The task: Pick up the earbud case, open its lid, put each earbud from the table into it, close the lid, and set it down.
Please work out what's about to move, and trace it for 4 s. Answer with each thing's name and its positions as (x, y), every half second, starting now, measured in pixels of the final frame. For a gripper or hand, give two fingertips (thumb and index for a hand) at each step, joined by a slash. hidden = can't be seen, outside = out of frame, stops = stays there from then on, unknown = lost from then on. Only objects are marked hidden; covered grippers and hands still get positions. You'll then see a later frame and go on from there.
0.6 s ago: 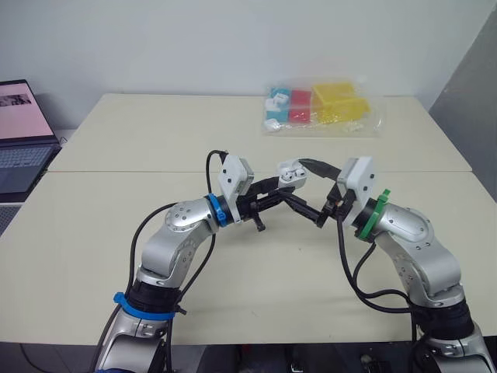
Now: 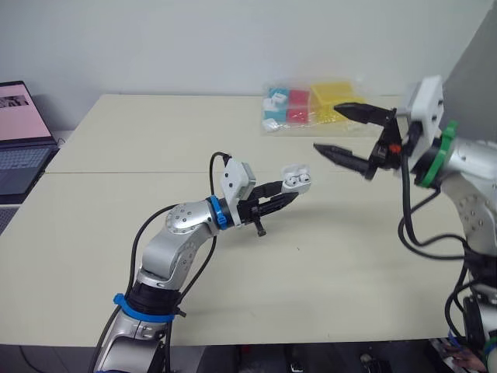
white earbud case: (296, 180) (299, 186) (301, 193) (304, 199) (300, 203) (297, 227) (292, 226) (285, 226) (294, 226)
left gripper: (294, 183)/(299, 193) (297, 188)/(301, 198) (299, 193)/(303, 203) (301, 198)/(304, 208) (297, 204)/(301, 213) (296, 228)/(300, 233) (296, 229)/(301, 234) (229, 225)/(247, 243) (172, 210)/(186, 244)
right gripper: (333, 107)/(313, 145) (321, 134)/(309, 160) (310, 162)/(305, 175) (301, 184)/(302, 187) (317, 184)/(318, 187) (328, 220)/(328, 223) (332, 232)/(332, 235) (326, 221)/(327, 228) (354, 197)/(359, 239)
human hand: (439, 340)/(432, 345) outside outside outside outside (483, 331)/(464, 341) outside outside (485, 336)/(464, 346)

